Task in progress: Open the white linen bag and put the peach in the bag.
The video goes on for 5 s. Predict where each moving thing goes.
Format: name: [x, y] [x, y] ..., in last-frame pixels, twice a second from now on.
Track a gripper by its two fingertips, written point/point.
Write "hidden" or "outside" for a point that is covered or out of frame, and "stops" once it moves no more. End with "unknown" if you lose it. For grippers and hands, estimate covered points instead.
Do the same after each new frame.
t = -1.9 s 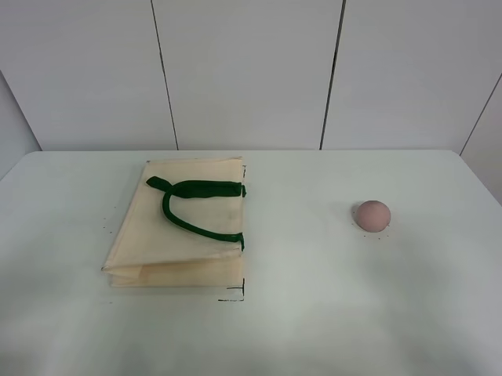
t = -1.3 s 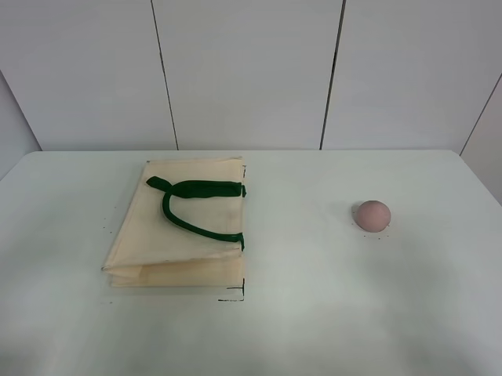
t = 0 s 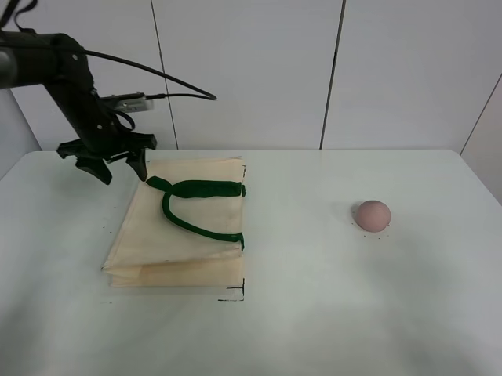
linen bag with green handles: [182, 223] [182, 223] [182, 223] [181, 223] [178, 221] [174, 213] [169, 204] stops
left gripper: [108, 183]/[144, 180] [137, 196]/[170, 194] [151, 208]/[182, 206] [159, 213]/[178, 212] [162, 180]/[167, 180] [146, 112]/[152, 112] [132, 67]/[139, 69] stops
right gripper: outside outside outside outside outside outside outside [420, 217]/[489, 217] [377, 214]/[427, 214] [358, 214]/[402, 211] [356, 220]/[391, 214]

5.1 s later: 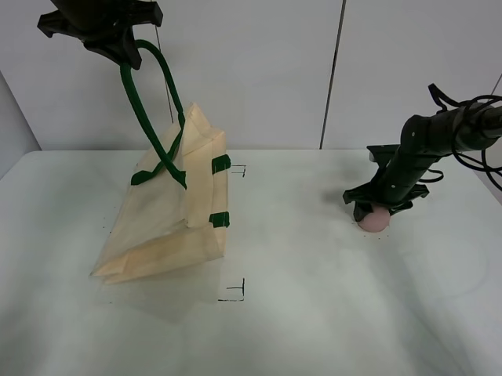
pink peach: [373, 216] [365, 192] [321, 138] [261, 153] [201, 169] [193, 184] [186, 198] [179, 210] stops
right gripper: [357, 221]/[390, 215] [358, 194]/[371, 188] [313, 140]/[326, 134] [251, 157]/[264, 153] [190, 174]/[202, 172] [183, 188]/[197, 186] [177, 203]/[192, 200] [185, 213]/[206, 207] [252, 204]/[293, 189] [337, 180]/[382, 180] [361, 195]/[408, 196]

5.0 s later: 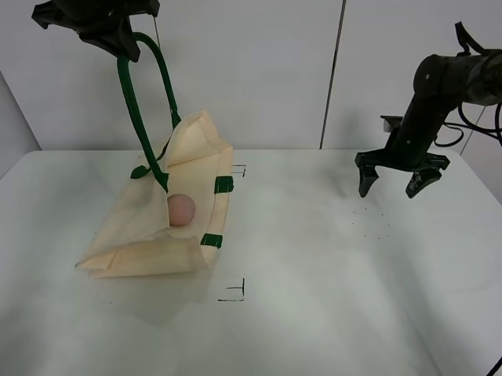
linen bag with green handles: [165, 206] [165, 206] [165, 206] [165, 206] [165, 206] [167, 220] stops
left gripper: [129, 60]/[136, 61] [129, 60]/[136, 61] [129, 60]/[136, 61] [129, 60]/[137, 61] [130, 61]/[138, 63] [159, 134]/[166, 135] [136, 146]/[156, 147] [112, 158]/[146, 159] [66, 167]/[104, 166] [7, 193]/[57, 192] outside
right gripper: [362, 197]/[409, 197] [419, 270]/[484, 268] outside outside outside outside outside outside outside outside outside

